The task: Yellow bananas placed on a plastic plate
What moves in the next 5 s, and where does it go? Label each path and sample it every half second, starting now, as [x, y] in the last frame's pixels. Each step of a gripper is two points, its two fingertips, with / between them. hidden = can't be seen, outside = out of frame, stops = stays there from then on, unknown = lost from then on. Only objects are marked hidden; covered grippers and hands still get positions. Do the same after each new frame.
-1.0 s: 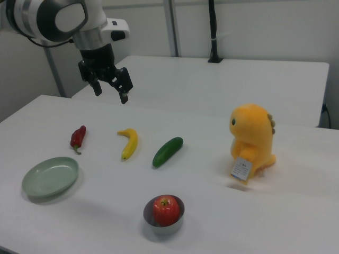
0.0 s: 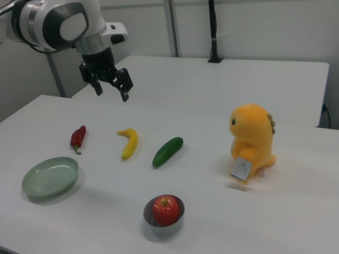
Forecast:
yellow banana: [131, 143] [131, 143] [131, 143] [131, 143] [131, 143] [126, 138] [115, 127] [104, 117] [58, 134] [53, 151] [49, 168]
gripper: [125, 100]/[101, 95] [126, 101]/[104, 97] [135, 123]/[116, 120] [141, 139]/[122, 137] [142, 145]/[125, 144] [136, 147]/[131, 146] [135, 135]/[130, 134] [110, 120]/[104, 119] [66, 137]/[61, 136] [47, 161]/[44, 158] [46, 181]/[44, 178]

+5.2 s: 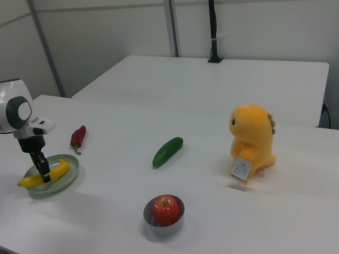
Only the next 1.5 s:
gripper: [46, 181]/[44, 178] [47, 179]/[40, 171] [47, 144]/[42, 135] [70, 117]/[64, 108]

